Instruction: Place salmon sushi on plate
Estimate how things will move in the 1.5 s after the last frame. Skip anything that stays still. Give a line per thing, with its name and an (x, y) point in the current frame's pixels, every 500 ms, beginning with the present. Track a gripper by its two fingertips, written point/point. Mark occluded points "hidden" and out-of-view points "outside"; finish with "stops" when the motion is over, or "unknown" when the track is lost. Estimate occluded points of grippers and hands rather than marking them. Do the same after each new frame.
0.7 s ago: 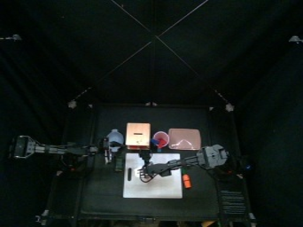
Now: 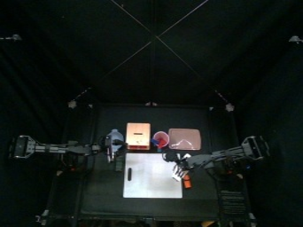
salmon sushi: hidden (188, 147) (190, 141) (192, 141)
right gripper: (172, 169)/(175, 164) (186, 150)/(188, 144) (188, 143)/(192, 138) (189, 142)/(195, 140)

